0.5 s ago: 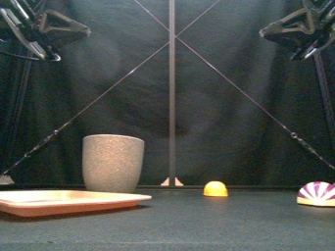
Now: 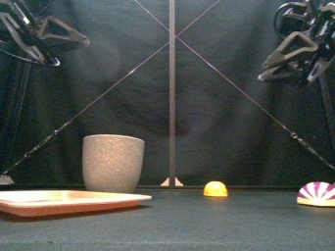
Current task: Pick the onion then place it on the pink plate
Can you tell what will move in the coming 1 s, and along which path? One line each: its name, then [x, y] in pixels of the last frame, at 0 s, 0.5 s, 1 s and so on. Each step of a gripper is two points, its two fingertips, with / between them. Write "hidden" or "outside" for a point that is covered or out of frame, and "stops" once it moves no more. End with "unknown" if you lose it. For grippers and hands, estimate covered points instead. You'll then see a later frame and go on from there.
left gripper: [89, 40]/[87, 45] [90, 43]/[87, 47] [88, 50]/[86, 54]
right gripper: [263, 66]/[259, 78] [333, 154]/[330, 155] [328, 173]/[316, 170]

